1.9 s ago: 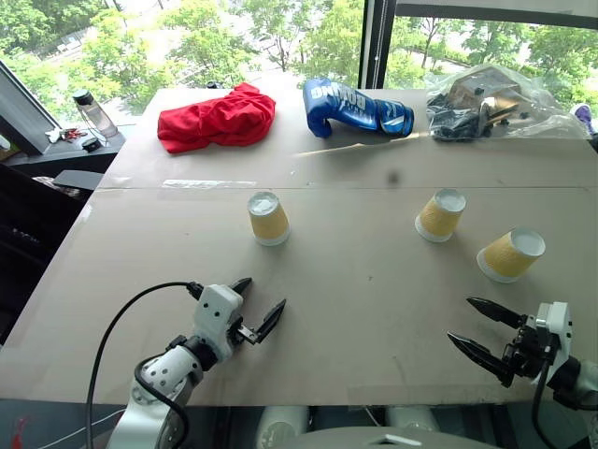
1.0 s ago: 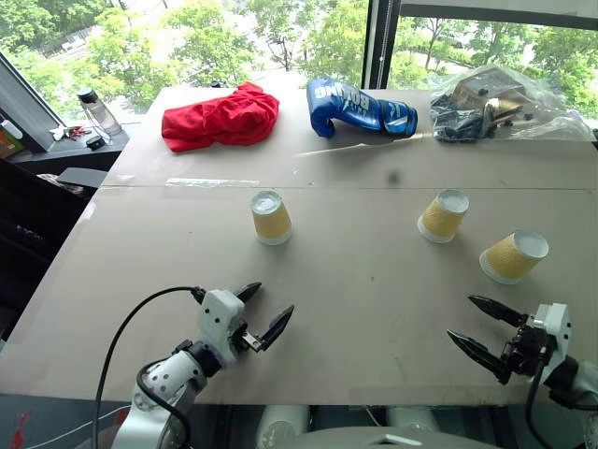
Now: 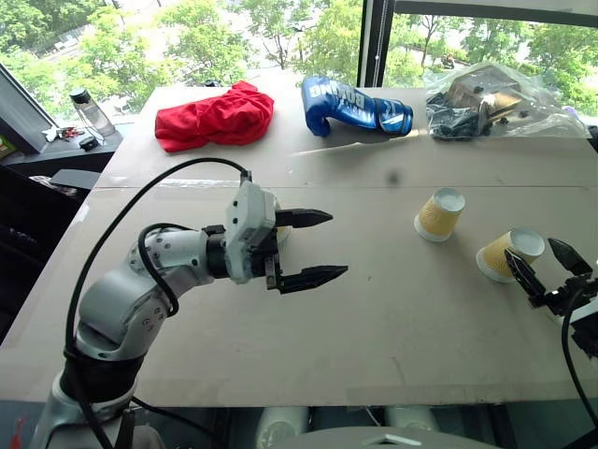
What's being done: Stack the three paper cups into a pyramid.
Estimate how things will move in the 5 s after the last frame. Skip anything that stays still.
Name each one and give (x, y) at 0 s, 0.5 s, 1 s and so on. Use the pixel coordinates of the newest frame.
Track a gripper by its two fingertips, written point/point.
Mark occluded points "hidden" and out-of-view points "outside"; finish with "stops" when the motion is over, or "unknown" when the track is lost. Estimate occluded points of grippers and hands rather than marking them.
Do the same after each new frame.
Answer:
yellow paper cup: (440, 215) (440, 215) (440, 215) (436, 213) (435, 212) (435, 212) (435, 212) (422, 217) (401, 225) (385, 232) (386, 233)
yellow paper cup: (510, 255) (510, 255) (510, 257) (395, 241) (345, 230) stops
left gripper: (333, 217)/(349, 268) (335, 219)/(349, 271) (333, 212)/(345, 269) (283, 213)/(301, 261) (265, 211)/(288, 253) (277, 202)/(299, 246) (289, 193)/(310, 238) (291, 198)/(310, 243) (289, 209)/(306, 254) (287, 216)/(303, 261) (286, 210)/(305, 254)
right gripper: (548, 239)/(505, 249) (542, 239)/(498, 252) (533, 247)/(505, 254) (408, 226)/(390, 241) (371, 210)/(351, 227) (412, 203)/(382, 217) (453, 195)/(412, 208) (443, 196)/(406, 207) (416, 205)/(387, 218) (395, 212)/(367, 231) (404, 216)/(374, 244)

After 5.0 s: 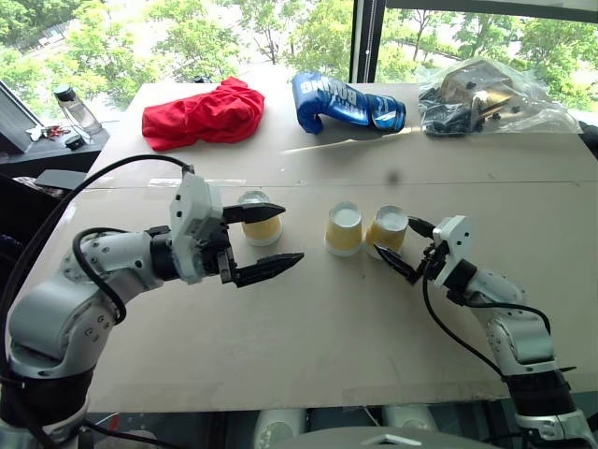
yellow paper cup: (261, 218) (261, 218) (261, 218) (261, 218) (261, 218) (263, 217) (307, 201) (351, 185) (378, 186) (384, 195) (385, 198)
left gripper: (286, 210)/(305, 254) (249, 177)/(291, 206) (246, 186)/(286, 206) (242, 195)/(282, 206) (244, 192)/(284, 201) (249, 199)/(280, 209) (301, 179)/(324, 195) (353, 159)/(368, 182) (383, 159)/(395, 185) (390, 166)/(402, 197) (388, 166)/(405, 207)
right gripper: (404, 216)/(374, 244) (447, 224)/(423, 260) (450, 222)/(430, 263) (453, 220)/(437, 267) (454, 218)/(437, 265) (454, 218)/(436, 264) (462, 220)/(443, 265) (469, 223)/(450, 267) (475, 226)/(454, 270) stops

